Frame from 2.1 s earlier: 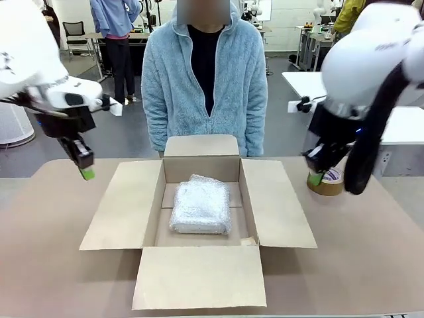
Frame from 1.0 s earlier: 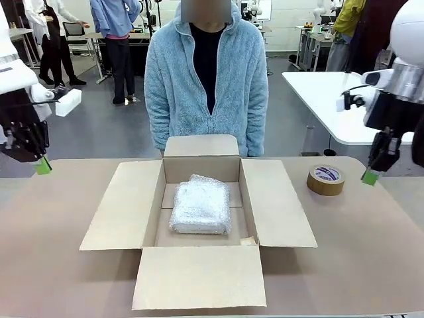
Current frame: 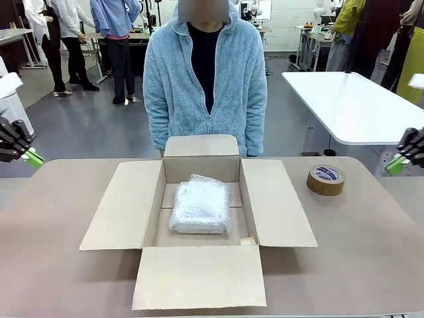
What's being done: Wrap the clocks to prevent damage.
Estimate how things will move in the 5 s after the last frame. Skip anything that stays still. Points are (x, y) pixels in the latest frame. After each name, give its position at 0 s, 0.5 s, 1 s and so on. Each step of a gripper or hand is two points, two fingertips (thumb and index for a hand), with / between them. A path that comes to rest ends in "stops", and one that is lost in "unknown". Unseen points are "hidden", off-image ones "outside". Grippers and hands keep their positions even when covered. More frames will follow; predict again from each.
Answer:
hand on the left: (166, 166)/(164, 174) (166, 166)/(164, 174) (166, 166)/(164, 174) (160, 163)/(157, 173) (154, 161)/(151, 172) (148, 159)/(144, 171) (162, 200)/(147, 228) (178, 192)/(165, 216) (192, 184)/(173, 208) (196, 187)/(175, 210) (196, 189)/(176, 211)
hand on the right: outside outside (229, 138)/(233, 148) (220, 145)/(227, 156) (212, 151)/(222, 164) (203, 158)/(217, 172) (203, 158)/(218, 174) (203, 159)/(217, 175) (207, 148)/(216, 156) (216, 146)/(221, 152) (228, 153)/(231, 160)
robot's left gripper: (41, 167)/(41, 167) (28, 166)/(28, 166) (34, 178)/(34, 178) (36, 181)/(36, 181) stops
robot's right gripper: (387, 172)/(387, 173) (409, 169)/(410, 169) (399, 170)/(399, 170) stops

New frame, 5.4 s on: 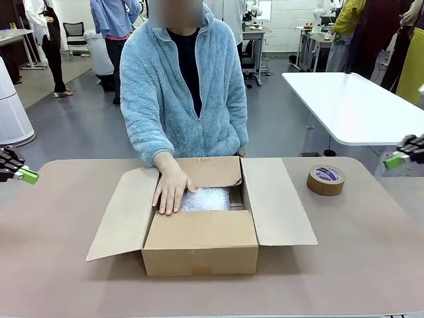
hand on the left: (195, 191)/(176, 212) (195, 192)/(176, 211) (194, 193)/(176, 210) (192, 193)/(176, 210) (190, 194)/(176, 210) (188, 194)/(176, 210) stops
hand on the right: (238, 159)/(240, 167) (240, 159)/(242, 167) (242, 160)/(244, 168) (244, 160)/(246, 168) (244, 160)/(247, 168) (245, 160)/(248, 168) (246, 160)/(248, 168) (246, 160)/(248, 168) outside (246, 160)/(248, 168) (245, 160)/(248, 168)
robot's right gripper: (389, 167)/(389, 167) (337, 171)/(337, 172) (318, 208)/(318, 208) (318, 208)/(318, 208) (315, 207)/(315, 207) (305, 211)/(305, 211) (291, 204)/(291, 204) (290, 178)/(290, 178) (260, 179)/(260, 179) (242, 184)/(242, 185) (235, 191)/(235, 191)

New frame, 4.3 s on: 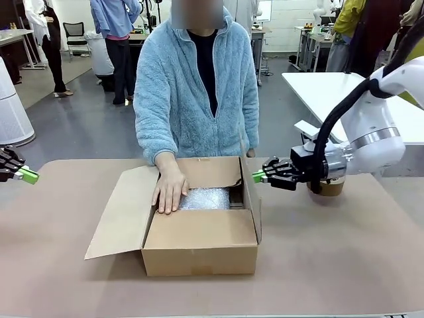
roll of brown packing tape: (325, 180) (325, 180) (325, 180) (325, 180) (325, 180) (325, 180) (325, 180) (325, 180) (325, 180) (325, 180) (301, 159)
hand on the left: (186, 195)/(175, 211) (186, 195)/(176, 211) (186, 195)/(176, 211) (174, 179)/(167, 191) (162, 164)/(158, 172) (162, 166)/(159, 174) (164, 166)/(162, 174) (168, 166)/(165, 174) (170, 165)/(168, 173) (172, 163)/(170, 171) (173, 161)/(170, 169)
hand on the right: (246, 160)/(248, 168) (245, 160)/(248, 168) (244, 160)/(247, 168) (242, 162)/(245, 170) (240, 165)/(242, 172) outside outside outside outside (313, 163)/(324, 168) (294, 147)/(302, 154)
robot's left gripper: (36, 181)/(36, 181) (36, 181)/(36, 181) (36, 181)/(36, 181) (36, 181)/(36, 181) (36, 181)/(36, 181) (36, 181)/(36, 181) (36, 183)/(36, 183) (61, 213)/(61, 213) (96, 218)/(96, 218) (114, 210)/(114, 210) (125, 194)/(125, 194)
robot's right gripper: (249, 179)/(249, 179) (236, 189)/(236, 190) stops

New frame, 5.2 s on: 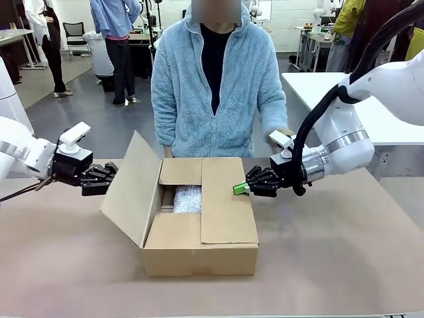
roll of brown packing tape: (285, 145) (227, 130) (222, 129) (210, 124) (202, 149) (200, 156) stops
hand on the left: (174, 160)/(170, 168) (178, 152)/(176, 161) (196, 120)/(196, 129) (203, 109)/(204, 113) (197, 141)/(198, 145) (197, 176)/(197, 181) (199, 209)/(197, 216) (201, 242)/(197, 251) (199, 254)/(195, 265) (211, 251)/(203, 259) (222, 239)/(205, 261)
hand on the right: (280, 133)/(288, 142) (221, 119)/(230, 129) (215, 118)/(225, 127) (206, 109)/(214, 120) (200, 126)/(207, 139) (198, 134)/(206, 146) (197, 137)/(206, 149) (196, 140)/(207, 152) (197, 141)/(206, 153) (197, 142)/(206, 154) (196, 138)/(205, 153)
robot's left gripper: (133, 190)/(133, 190) (159, 191)/(159, 191) (164, 199)/(164, 199) stops

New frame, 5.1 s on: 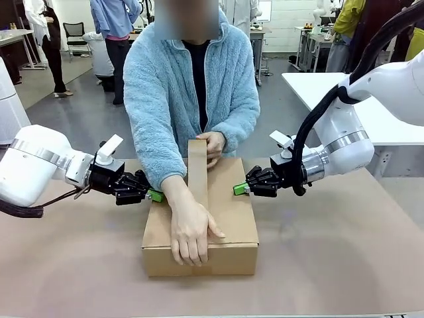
roll of brown packing tape: (197, 157) (198, 148) (198, 138) (201, 153) (200, 158) (205, 157) (225, 149) (287, 153) (309, 180) stops
hand on the left: (225, 237)/(205, 262) (225, 234)/(205, 261) (226, 232)/(205, 261) (226, 230)/(205, 259) (223, 213)/(208, 239) (219, 162)/(216, 177) (218, 166)/(215, 174) (214, 169)/(206, 176) (214, 168)/(205, 174) (195, 151)/(190, 160) (176, 157)/(172, 165)
hand on the right: (196, 137)/(205, 153) (196, 130)/(204, 142) (195, 123)/(204, 132) (198, 140)/(207, 146) (198, 147)/(207, 153) (202, 145)/(211, 151) (222, 136)/(230, 143) (280, 140)/(287, 152) (284, 158)/(292, 166) (260, 151)/(268, 160) (250, 158)/(255, 166)
robot's left gripper: (163, 199)/(163, 198) (163, 199)/(163, 198) (163, 199)/(163, 198) (163, 199)/(163, 198) (163, 199)/(163, 198) (163, 199)/(163, 198) (163, 199)/(163, 198) (163, 199)/(163, 198) (163, 199)/(163, 198) (163, 199)/(163, 198) (143, 169)/(143, 169)
robot's right gripper: (234, 190)/(234, 190) (234, 190)/(234, 190) (234, 190)/(234, 190) (234, 190)/(234, 190) (234, 190)/(234, 190) (234, 190)/(234, 190) (234, 190)/(234, 190) (234, 190)/(234, 190) (234, 190)/(234, 190) (234, 190)/(234, 190) (250, 163)/(250, 163)

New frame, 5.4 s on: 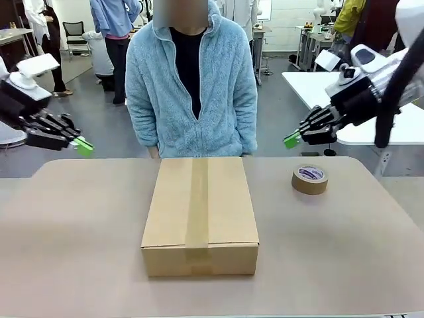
brown cardboard box: (200, 216) (200, 216) (200, 216) (201, 209) (209, 183) (220, 151) (269, 119) (308, 101) (335, 95) (353, 98) (364, 101)
hand on the left: (160, 162)/(158, 170) (171, 141)/(166, 149) (161, 158)/(154, 184) (163, 151)/(156, 171) (172, 134)/(165, 152) (182, 114)/(175, 131) (230, 100)/(235, 114) (277, 94)/(290, 104) (317, 94)/(331, 102) (340, 94)/(353, 103) (354, 95)/(366, 104)
hand on the right: (242, 163)/(245, 171) (240, 142)/(246, 146) (240, 155)/(250, 182) (235, 150)/(247, 170) (237, 133)/(248, 150) (240, 114)/(251, 128) (266, 93)/(274, 101) (286, 82)/(292, 88) (302, 81)/(309, 86) (320, 81)/(326, 87) (331, 81)/(337, 87)
robot's left gripper: (94, 153)/(94, 153) (77, 153)/(77, 153) (79, 154)/(79, 154) (78, 155)/(80, 153) (73, 155)/(80, 149) (67, 158)/(83, 144) (61, 158)/(82, 141) (61, 158)/(82, 142) (60, 127)/(73, 115) (56, 127)/(60, 114) (57, 128)/(62, 115)
robot's right gripper: (283, 146)/(283, 146) (289, 147)/(289, 147) (289, 146)/(289, 146) (289, 143)/(290, 148) (293, 138)/(295, 152) (294, 136)/(296, 153) (296, 135)/(298, 154) (296, 135)/(298, 153) (314, 116)/(314, 126) (345, 118)/(337, 124) (344, 118)/(336, 124)

